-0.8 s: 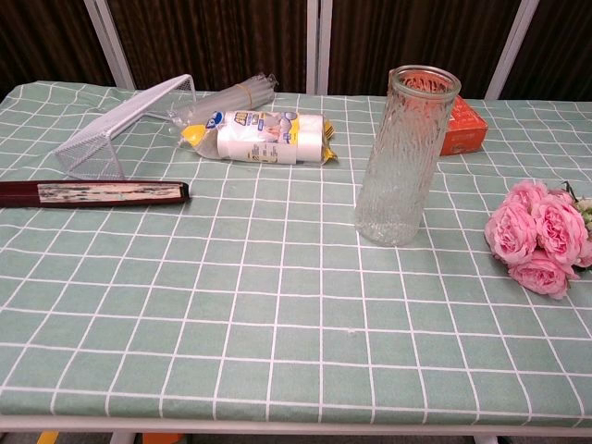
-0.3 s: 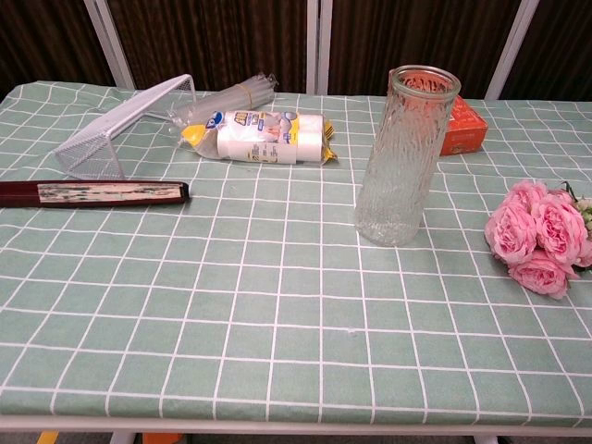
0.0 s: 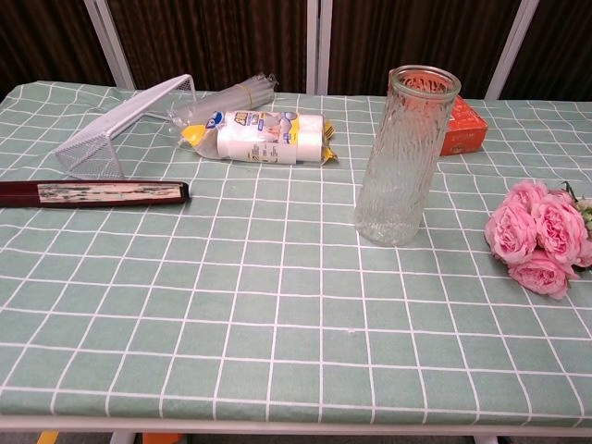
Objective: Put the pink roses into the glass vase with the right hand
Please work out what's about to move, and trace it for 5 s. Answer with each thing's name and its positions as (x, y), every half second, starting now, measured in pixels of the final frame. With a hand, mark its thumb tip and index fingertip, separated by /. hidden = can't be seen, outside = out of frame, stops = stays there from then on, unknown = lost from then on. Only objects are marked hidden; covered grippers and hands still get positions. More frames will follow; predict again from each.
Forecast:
pink rose bouquet: (547, 237) (546, 237) (545, 238) (548, 234) (566, 194) hidden hidden (451, 29) (446, 36) (425, 52) (426, 58)
right robot hand: outside (557, 160)/(584, 252) (500, 184)/(546, 262) (520, 201)/(546, 241) (558, 167)/(574, 209) outside outside outside outside (498, 14)/(483, 21) (561, 33)/(552, 44)

